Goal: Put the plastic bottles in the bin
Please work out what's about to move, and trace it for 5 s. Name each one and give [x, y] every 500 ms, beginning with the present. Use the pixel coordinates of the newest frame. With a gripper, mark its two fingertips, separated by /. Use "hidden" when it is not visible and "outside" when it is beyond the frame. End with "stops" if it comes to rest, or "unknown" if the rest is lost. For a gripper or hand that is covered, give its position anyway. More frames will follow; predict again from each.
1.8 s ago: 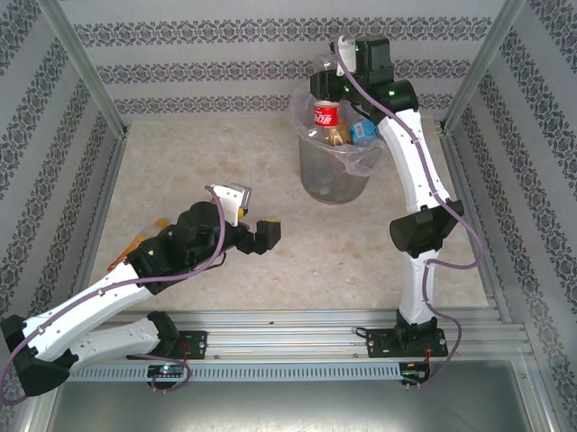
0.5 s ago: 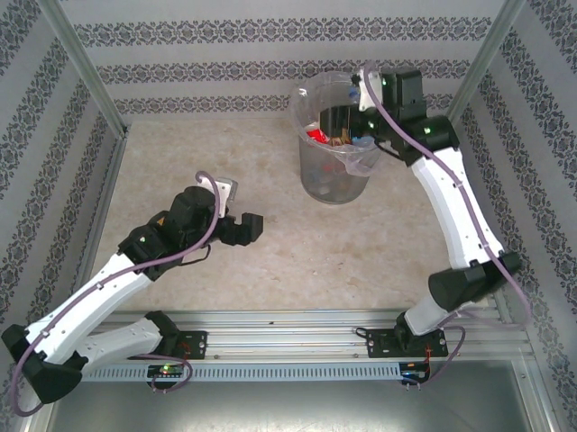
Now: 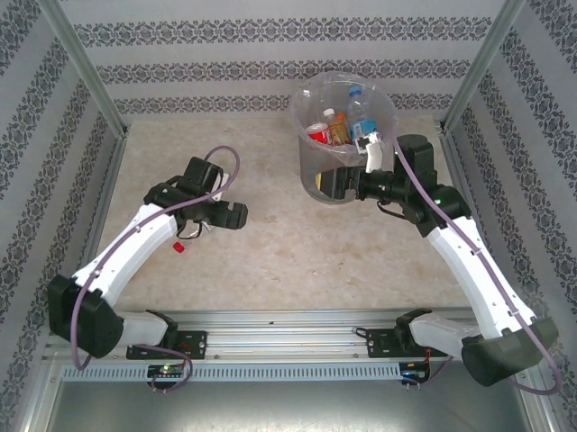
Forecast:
clear water bottle with red cap: [204, 219] [204, 219] [206, 221] [211, 223] [224, 217] [258, 205] [291, 205] [306, 212] [329, 190] [355, 157] [372, 102]
robot's left gripper: [208, 210]/[240, 217] [194, 214]/[224, 224] [185, 220]/[215, 227] [194, 235]/[220, 239] [205, 239]/[221, 240] [256, 225]/[268, 226] [295, 231]/[300, 232] [305, 239]/[309, 241] [304, 236]/[313, 240] [285, 203]/[301, 215] [252, 210]/[275, 223]
robot's right gripper: [318, 178]/[340, 176] [320, 199]/[340, 198] [322, 203]/[342, 202] [324, 207]/[344, 206] [325, 210]/[344, 210] [311, 200]/[325, 206] [295, 196]/[308, 202] [297, 191]/[307, 196] [307, 192]/[315, 195] [349, 139]/[362, 139] [369, 70]/[390, 70]

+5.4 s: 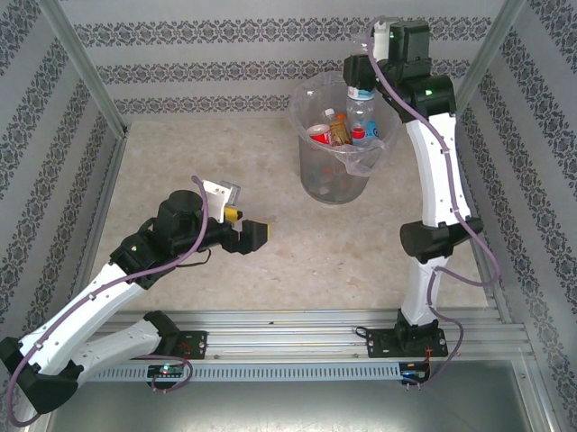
clear water bottle with red cap: [362, 86] [353, 99] [344, 111] stops
orange juice bottle: hidden hidden hidden hidden [142, 252] [142, 250] [143, 250] [146, 253] [163, 254] [196, 258] [214, 253]
robot's left gripper: [244, 214]/[269, 227] [236, 218]/[263, 231] [226, 217]/[256, 229] [199, 218]/[235, 226] [163, 221]/[200, 221] [139, 230]/[174, 232] [138, 238]/[171, 240] [141, 242]/[168, 242] [152, 243]/[173, 239] [181, 241]/[201, 227] [190, 242]/[218, 230]
robot's right gripper: [351, 65]/[371, 64] [342, 89]/[361, 88] [333, 97]/[361, 94] [341, 99]/[374, 95] [323, 156]/[352, 149] [322, 188]/[346, 182] [325, 192]/[349, 185] [327, 197]/[351, 191] [327, 199]/[351, 193] [328, 199]/[352, 193] [329, 204]/[353, 198]

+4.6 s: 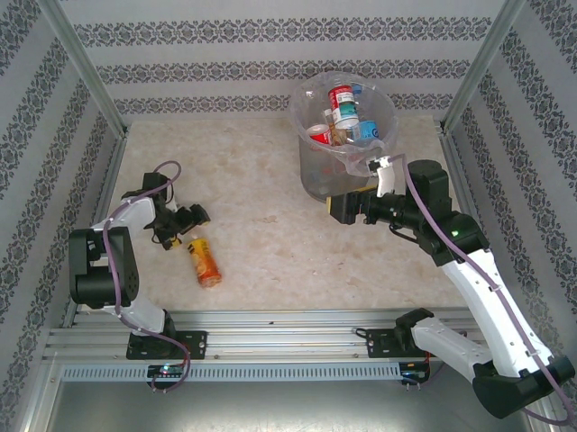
orange juice bottle: [203, 258] [217, 252] [218, 253] [217, 256] [234, 242] [267, 224] [295, 220] [317, 208] [339, 196] [376, 152] [397, 115]
robot's left gripper: [182, 241]/[206, 224] [192, 243]/[220, 233] [204, 262]/[233, 251] [210, 274]/[233, 265] [223, 265]/[240, 260] [265, 244]/[279, 246] [289, 246]/[302, 252] [298, 246]/[310, 253] [297, 226]/[318, 238] [279, 207]/[302, 222] [265, 194]/[290, 212]
robot's right gripper: [328, 200]/[352, 194] [329, 204]/[353, 198] [331, 206]/[355, 200] [330, 207]/[355, 202] [327, 209]/[350, 208] [306, 210]/[326, 215] [293, 206]/[313, 211] [295, 206]/[309, 210] [325, 187]/[337, 190] [374, 130]/[392, 133] [396, 96]/[418, 98]

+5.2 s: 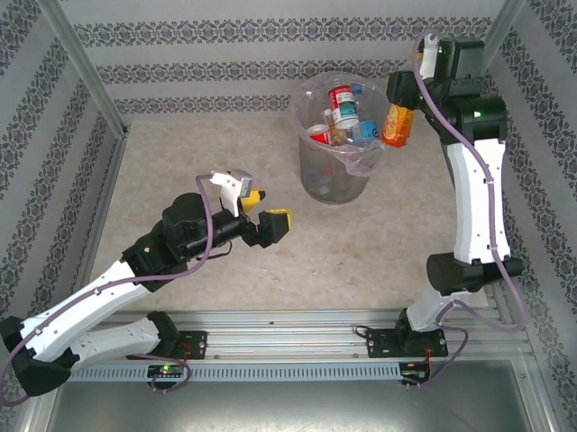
orange juice bottle: [402, 104] [389, 96] [373, 99] [363, 110] stops
robot's left gripper: [266, 194]/[292, 212] [270, 198]/[296, 215] [269, 199]/[296, 216] [269, 200]/[296, 217] [269, 200]/[295, 217] [268, 203]/[294, 220] [264, 203]/[290, 221] [263, 203]/[289, 220] [258, 202]/[286, 220] [248, 201]/[280, 219] [220, 204]/[254, 220]
robot's right gripper: [397, 83]/[419, 84] [382, 79]/[403, 80] [362, 87]/[382, 86] [350, 101]/[376, 98] [351, 99]/[381, 99] [359, 104]/[379, 105] [352, 108]/[369, 108] [352, 106]/[371, 106] [355, 101]/[392, 99] [360, 150]/[397, 145] [366, 207]/[400, 202]

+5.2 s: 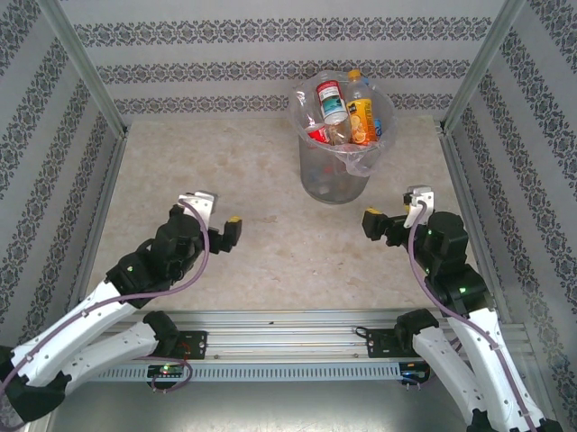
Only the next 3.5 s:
robot's left gripper: [198, 206]/[235, 218] [155, 217]/[191, 215] [164, 206]/[196, 206] [174, 210]/[205, 211] [169, 199]/[200, 199] stops
robot's right gripper: [368, 209]/[402, 204] [365, 209]/[398, 204] [364, 210]/[398, 206] [368, 209]/[402, 208] [391, 206]/[424, 213] [391, 201]/[424, 208] [405, 198]/[437, 208] [382, 202]/[413, 205]

